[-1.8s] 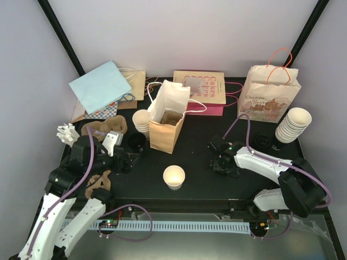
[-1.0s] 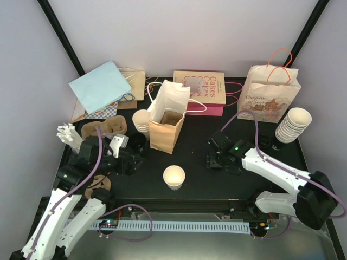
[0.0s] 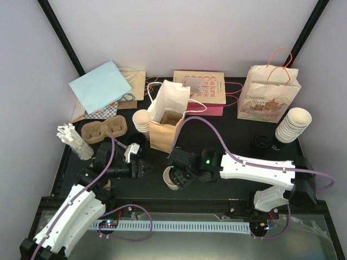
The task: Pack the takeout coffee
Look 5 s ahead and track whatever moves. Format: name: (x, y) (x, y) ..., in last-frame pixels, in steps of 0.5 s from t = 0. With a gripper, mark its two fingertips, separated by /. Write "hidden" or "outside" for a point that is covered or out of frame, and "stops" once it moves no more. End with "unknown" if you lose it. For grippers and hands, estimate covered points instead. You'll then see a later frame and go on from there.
robot's left gripper: (148, 168)/(155, 168) (153, 170)/(157, 170) (155, 173)/(158, 172) (156, 173)/(158, 173) (157, 174)/(159, 173) (158, 174)/(160, 174) (158, 175)/(160, 174) (159, 175)/(161, 175) (159, 176)/(161, 175) (156, 172)/(158, 172) (156, 171)/(159, 171)
robot's right gripper: (175, 180)/(187, 169) (171, 181)/(183, 170) (169, 181)/(180, 170) (169, 179)/(181, 168) (168, 179)/(180, 168) (166, 181)/(178, 169) stops

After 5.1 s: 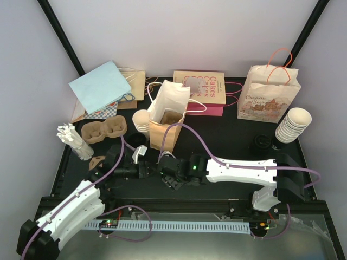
robot's left gripper: (157, 170)/(160, 170) (159, 173)/(162, 172) (160, 173)/(162, 172) (161, 173)/(163, 173) (157, 173)/(162, 172) (160, 176)/(164, 175) (161, 177)/(165, 177) (157, 171)/(162, 171) (158, 173)/(162, 173) (159, 175)/(163, 175) (160, 175)/(164, 175)
robot's right gripper: (167, 182)/(178, 170) (166, 182)/(177, 170) (167, 182)/(177, 170) (167, 183)/(177, 171) (167, 183)/(177, 170) (169, 181)/(180, 170) (170, 182)/(180, 170) (166, 186)/(175, 172) (162, 191)/(170, 177) stops

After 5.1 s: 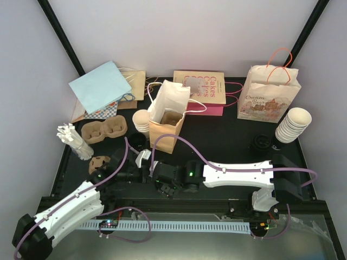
white paper cup: hidden hidden (192, 169) (194, 167) (195, 167) (195, 167) (195, 168) (196, 168) (197, 171) stops
brown paper bag with white handles: (168, 118) (168, 118) (168, 118) (168, 118) (168, 118) (168, 118) (168, 118) (169, 117) (173, 114) stops
robot's left gripper: (159, 175)/(164, 175) (148, 160)/(158, 161) (156, 165)/(164, 165) (170, 170)/(177, 169) (179, 168)/(184, 168) (183, 168)/(187, 168) (182, 167)/(187, 167) (184, 160)/(190, 160) (188, 162)/(195, 162) stops
robot's right gripper: (163, 191)/(171, 176) (170, 184)/(179, 171) (188, 167)/(201, 158) (189, 166)/(202, 159) (189, 168)/(202, 160) (190, 168)/(202, 160) (190, 168)/(203, 160) (191, 169)/(203, 160) (192, 172)/(205, 162) (194, 167)/(210, 157) (211, 168)/(219, 166)

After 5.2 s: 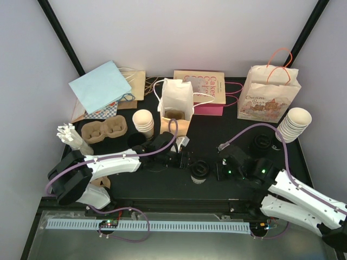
robot's left gripper: (190, 163)/(197, 163) (190, 163)/(197, 163) (190, 163)/(197, 163) (191, 162)/(197, 162) (189, 161)/(200, 163) (178, 151)/(190, 155) (153, 151)/(168, 154) (150, 153)/(166, 156) stops
robot's right gripper: (212, 169)/(215, 169) (210, 169)/(212, 169) (209, 170)/(211, 170) (208, 170)/(210, 169) (209, 163)/(217, 161) (199, 169)/(217, 160) (192, 174)/(210, 162) (192, 175)/(208, 164) (192, 175)/(207, 165) (192, 174)/(205, 165) (191, 175)/(204, 166)

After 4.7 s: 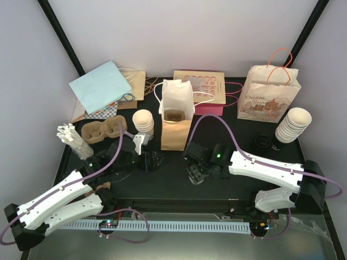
white paper cup: (198, 172) (198, 173) (195, 163) (199, 161) (200, 158) (197, 151) (193, 145) (191, 141) (189, 148) (187, 153) (186, 159)
black cup lid: (199, 169) (198, 170) (197, 160) (202, 158) (204, 155) (204, 149) (204, 143) (202, 139) (196, 146) (193, 150) (190, 158)
brown paper bag with white handles: (177, 115) (177, 115) (177, 115) (177, 115) (176, 117) (174, 123) (173, 130) (173, 135) (175, 142) (178, 147) (182, 153)
brown pulp cup carrier: (174, 120) (174, 120) (174, 120) (174, 120) (173, 122) (172, 129) (170, 135) (169, 140) (171, 145) (174, 152) (177, 155)
robot's left gripper: (149, 155)/(166, 157) (148, 154)/(165, 156) (144, 120)/(163, 120) (150, 97)/(169, 95) (159, 97)/(159, 97) (165, 100)/(165, 100) (162, 108)/(162, 108) (165, 119)/(165, 119) (170, 127)/(170, 127) (176, 131)/(176, 131) (180, 135)/(180, 135)
robot's right gripper: (192, 174)/(205, 165) (192, 175)/(205, 166) (192, 164)/(206, 154) (198, 163)/(212, 153) (199, 158)/(213, 148) (202, 151)/(215, 139) (203, 146)/(216, 133) (199, 144)/(213, 131) (192, 153)/(205, 140) (189, 156)/(202, 144) (187, 163)/(199, 151)

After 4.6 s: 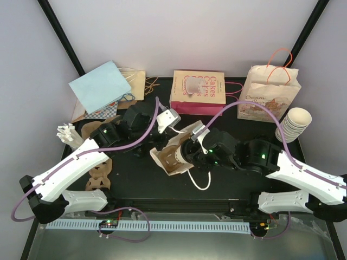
white paper cup: (187, 153) (186, 161) (185, 168) hidden hidden hidden hidden hidden hidden hidden hidden
black cup lid: (192, 151) (190, 160) (187, 169) (189, 171) (192, 175) (193, 177) (192, 182) (188, 185) (189, 184) stops
brown paper bag with white handles: (179, 148) (183, 155) (187, 161) (192, 167) (195, 170) (196, 169) (193, 169) (187, 170) stops
brown pulp cup carrier: (175, 153) (178, 155) (181, 157) (186, 161) (188, 164) hidden hidden hidden hidden hidden hidden
robot's left gripper: (178, 133)/(178, 133) (181, 136)/(181, 136) (184, 138)/(184, 138) (191, 149)/(191, 149) (188, 144)/(195, 155) (151, 121)/(169, 130) (164, 124)/(179, 128) (174, 132)/(186, 136) (178, 134)/(189, 138) (185, 132)/(195, 137) (191, 134)/(199, 138)
robot's right gripper: (188, 157)/(201, 145) (187, 165)/(200, 153) (182, 176)/(195, 164) (183, 176)/(197, 166) (186, 181)/(200, 171) (187, 179)/(200, 170) (182, 182)/(195, 172) (175, 185)/(187, 174) (176, 183)/(188, 171) (184, 179)/(196, 168) (182, 177)/(194, 167)

